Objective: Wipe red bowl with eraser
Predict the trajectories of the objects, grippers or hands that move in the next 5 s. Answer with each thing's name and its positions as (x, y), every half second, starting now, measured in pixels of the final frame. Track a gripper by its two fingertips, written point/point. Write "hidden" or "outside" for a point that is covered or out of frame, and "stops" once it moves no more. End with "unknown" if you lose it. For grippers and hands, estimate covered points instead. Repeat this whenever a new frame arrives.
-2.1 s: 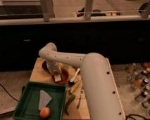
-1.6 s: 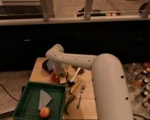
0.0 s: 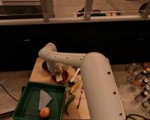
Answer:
white and black eraser: (59, 77) (65, 79) (65, 75) (61, 77) (62, 79) (64, 78) (64, 76) (62, 76) stops
robot's right gripper: (58, 76)/(57, 76) (63, 76)/(63, 77) (63, 73)/(63, 73) (59, 74)/(58, 74) (60, 78)/(59, 78) (64, 76)/(63, 76) (63, 73)/(62, 74) (59, 75)/(59, 75) stops

